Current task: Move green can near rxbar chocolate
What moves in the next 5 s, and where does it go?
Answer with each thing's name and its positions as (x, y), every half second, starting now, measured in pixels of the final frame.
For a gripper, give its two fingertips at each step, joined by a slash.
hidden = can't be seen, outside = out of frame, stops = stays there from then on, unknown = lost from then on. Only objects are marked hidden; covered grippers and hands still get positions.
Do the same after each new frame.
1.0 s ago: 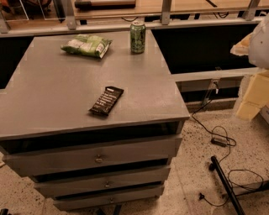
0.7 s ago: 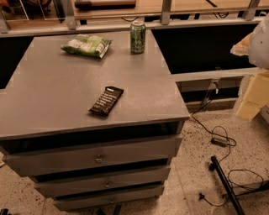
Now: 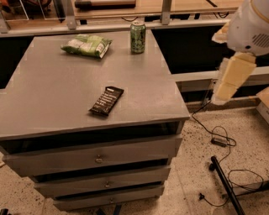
robot gripper with yellow fingers: (217, 102)/(213, 39) (193, 78)/(192, 24) (179, 68)/(180, 17) (172, 64)/(175, 16) (161, 57)/(165, 17) (148, 48)/(152, 20) (135, 39)/(140, 23) (130, 37)/(135, 24) (125, 35)/(130, 25) stops

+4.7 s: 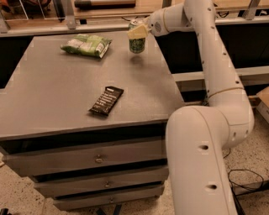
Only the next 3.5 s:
green can: (137, 37) (132, 37) (118, 46) (103, 57) (94, 65) (94, 69) (94, 73) (94, 73)
robot gripper with yellow fingers: (129, 36)/(133, 24) (125, 37)/(130, 23) (110, 47)/(115, 31) (94, 59)/(98, 42) (85, 67)/(89, 49) (87, 74)/(86, 48) (90, 81)/(83, 47) (106, 77)/(103, 42)

